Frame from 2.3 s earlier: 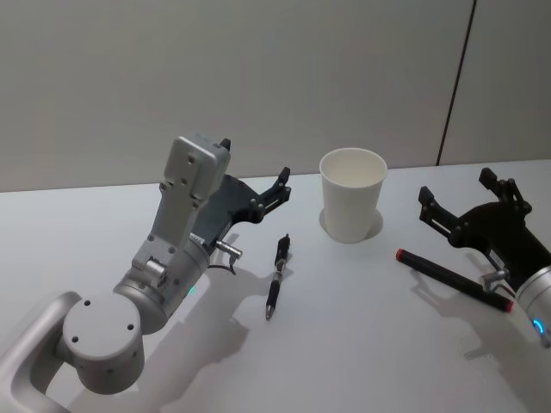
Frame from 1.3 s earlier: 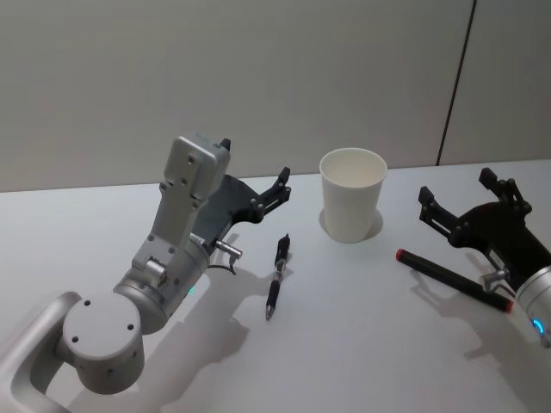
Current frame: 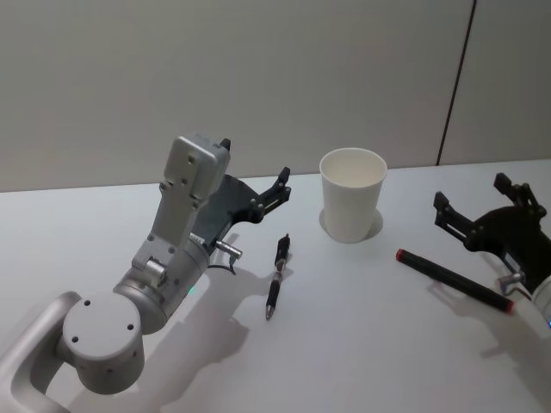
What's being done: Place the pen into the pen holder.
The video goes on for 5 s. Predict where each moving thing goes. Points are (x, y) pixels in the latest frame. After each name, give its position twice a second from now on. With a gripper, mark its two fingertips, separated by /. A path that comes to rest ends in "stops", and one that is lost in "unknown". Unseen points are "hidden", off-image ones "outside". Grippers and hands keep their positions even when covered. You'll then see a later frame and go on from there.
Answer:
robot's right gripper: (439, 196)/(496, 178) (456, 215)/(514, 194) (469, 234)/(526, 211) (477, 243)/(533, 218) (469, 252)/(521, 226) (451, 264)/(499, 235) (435, 274)/(480, 245) (424, 280)/(467, 251) (425, 289)/(468, 261) (427, 293)/(469, 265) (428, 295)/(468, 269)

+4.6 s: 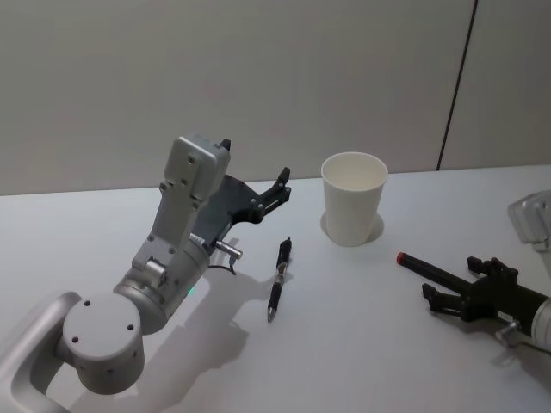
black marker with red ends: (454, 280) (454, 280) (454, 280) (454, 280) (454, 280) (454, 280) (454, 280) (454, 281) (453, 283) (454, 284) (455, 265)
robot's right gripper: (427, 294)/(469, 266) (428, 295)/(468, 269) (429, 291)/(467, 268) (431, 287)/(464, 267) (432, 285)/(461, 267) (433, 283)/(458, 268) (435, 281)/(455, 269) (437, 280)/(453, 271) (440, 279)/(451, 272) (442, 277)/(450, 272) (444, 259)/(453, 254)

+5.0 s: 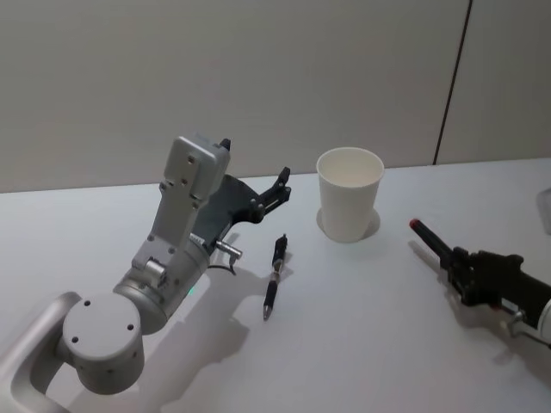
black marker with red ends: (455, 265) (462, 221) (452, 173) (442, 126) (420, 106) (395, 94) (371, 93) (351, 100) (343, 119) (343, 163) (352, 173)
robot's right gripper: (444, 259)/(453, 254) (453, 213)/(462, 208) (457, 147)/(468, 142) (435, 114)/(446, 109) (410, 105)/(420, 99) (388, 92)/(398, 86) (363, 91)/(373, 85) (344, 96)/(354, 90) (334, 107)/(344, 101) (324, 114)/(346, 99) (313, 122)/(356, 94)

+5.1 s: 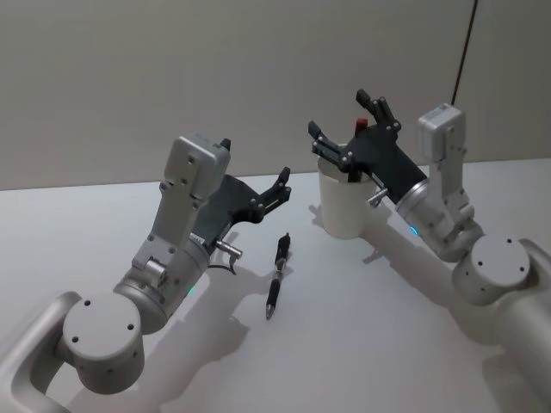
robot's left gripper: (228, 145)/(284, 173) (228, 145)/(284, 173) (228, 145)/(284, 173) (228, 145)/(284, 173) (228, 145)/(284, 173) (228, 145)/(284, 173) (228, 145)/(284, 173) (229, 146)/(284, 174) (231, 165)/(286, 193) (233, 198)/(288, 225) (244, 234)/(297, 262)
robot's right gripper: (312, 123)/(358, 93) (338, 123)/(387, 95) (381, 128)/(432, 104) (412, 143)/(466, 124) (417, 155)/(472, 137) (422, 175)/(479, 157) (424, 190)/(482, 172) stops

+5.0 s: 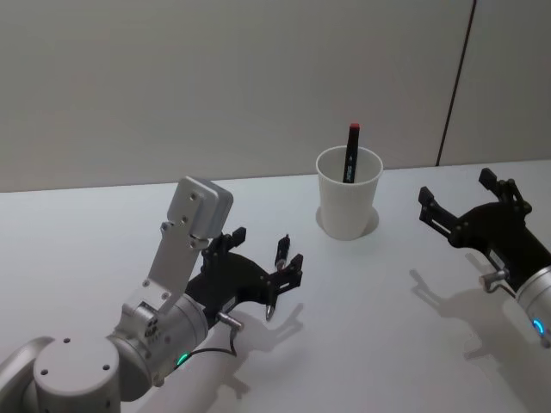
robot's left gripper: (244, 234)/(297, 262) (243, 252)/(296, 275) (235, 257)/(288, 277) (237, 260)/(291, 280) (239, 264)/(292, 283) (241, 270)/(294, 288) (241, 271)/(294, 290) (242, 273)/(295, 292) (244, 276)/(293, 293) (246, 277)/(290, 293) (254, 277)/(290, 292)

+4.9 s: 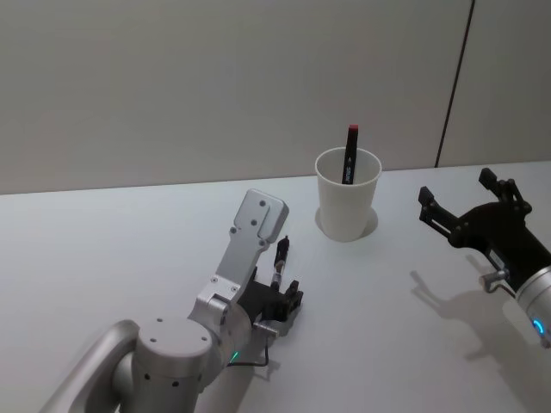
black ballpoint pen: (277, 276) (277, 276) (277, 276) (271, 264) (265, 252) (256, 235) (242, 197) (248, 155) (288, 134) (327, 139) (336, 144)
robot's left gripper: (253, 277)/(289, 292) (259, 278)/(287, 291) (265, 281)/(282, 289) (268, 284)/(276, 288) (263, 274)/(271, 278) (245, 249)/(253, 252) (228, 213)/(237, 215) (234, 171)/(243, 173) (276, 148)/(285, 151) (316, 157)/(324, 161) (328, 164)/(336, 169)

